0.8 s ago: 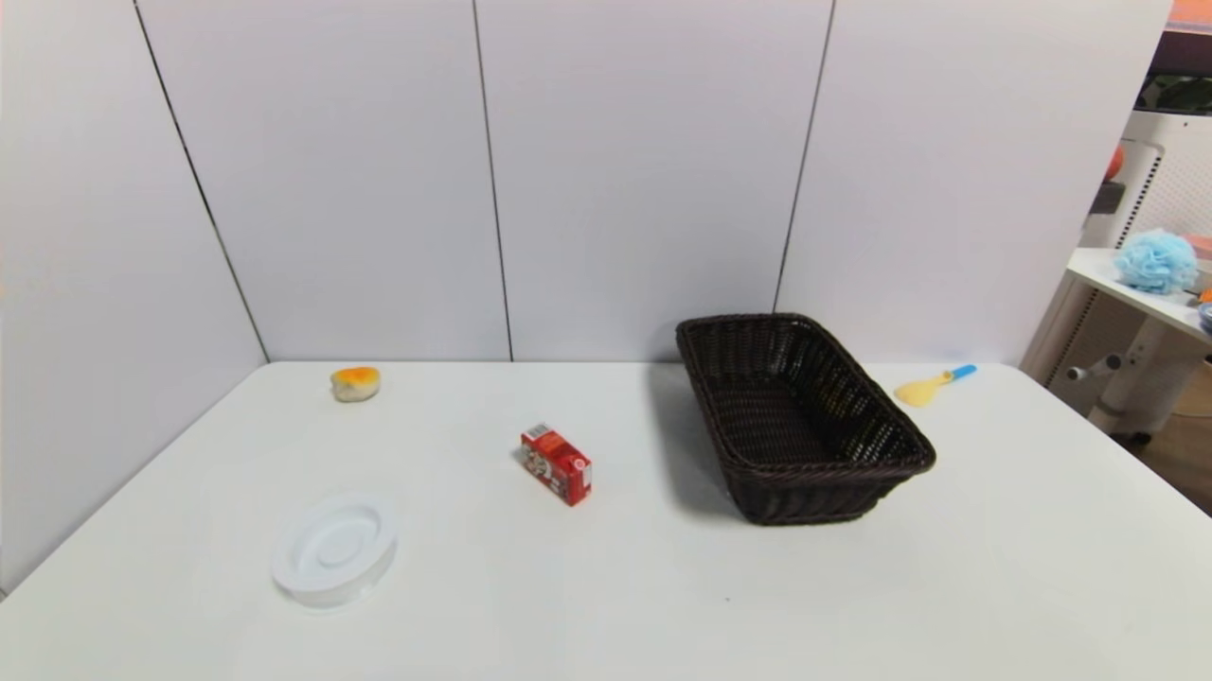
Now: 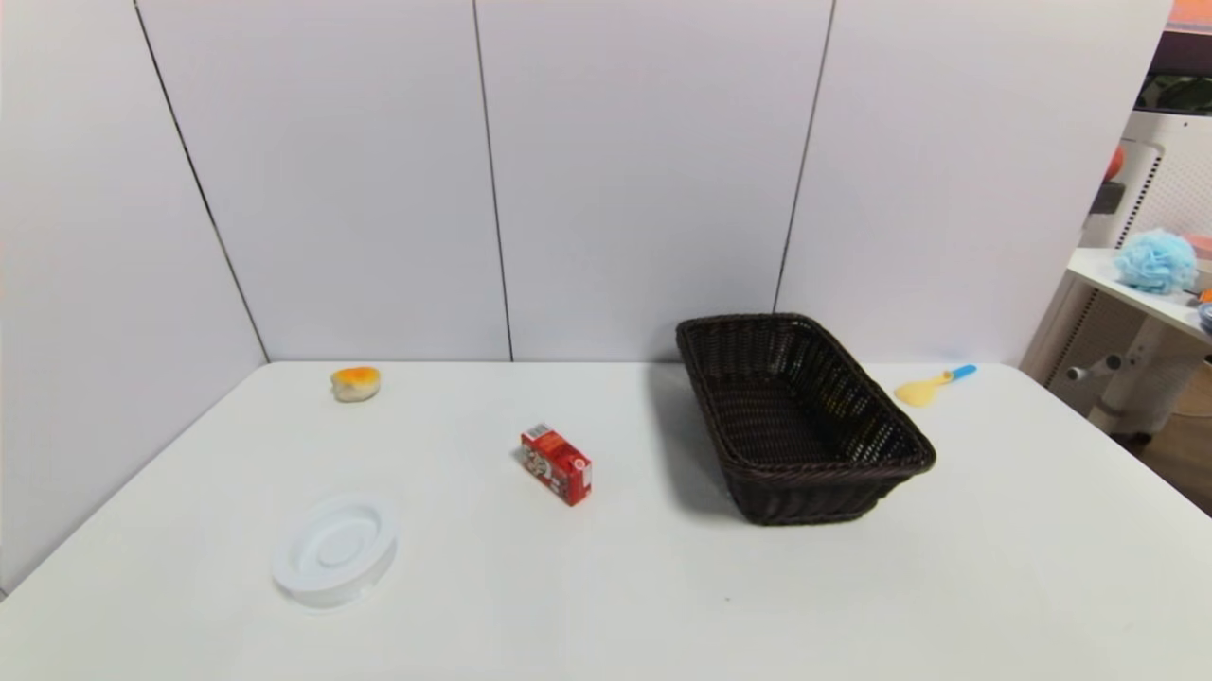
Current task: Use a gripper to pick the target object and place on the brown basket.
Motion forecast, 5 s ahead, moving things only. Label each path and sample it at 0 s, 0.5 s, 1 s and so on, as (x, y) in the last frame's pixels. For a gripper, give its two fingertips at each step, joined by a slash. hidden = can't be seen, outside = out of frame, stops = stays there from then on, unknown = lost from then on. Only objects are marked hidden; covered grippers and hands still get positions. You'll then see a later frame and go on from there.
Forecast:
white round plastic dish: (335, 549) (335, 549) (335, 549) (335, 549) (335, 549) (335, 549) (335, 549) (335, 549) (351, 551) (367, 548) (405, 478)
black two-finger gripper: outside (9, 433)/(150, 475) (117, 439)/(245, 481) (269, 453)/(380, 496) (307, 508)/(414, 550) (329, 528)/(435, 570) (341, 536)/(447, 580) (347, 540)/(450, 584) (372, 549)/(427, 573) (395, 551)/(410, 558) (431, 480)/(445, 487)

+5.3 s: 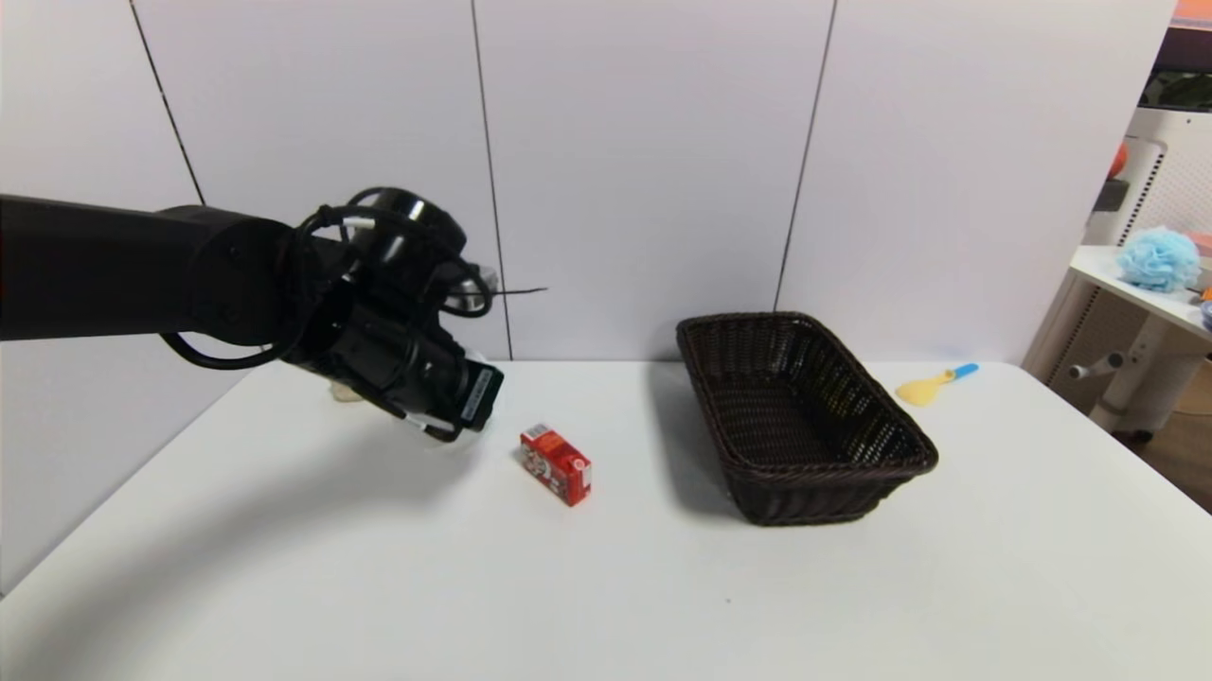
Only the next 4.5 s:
white round plastic dish: (447, 397) (606, 305) (721, 316) (770, 360) (786, 412) (790, 426) stops
black two-finger gripper: (470, 401)/(483, 409) (627, 314)/(640, 322) (740, 331)/(753, 338) (778, 363)/(798, 374) (778, 390)/(809, 407) (602, 443)/(656, 476) (360, 505)/(443, 557) (124, 566)/(244, 620) outside outside

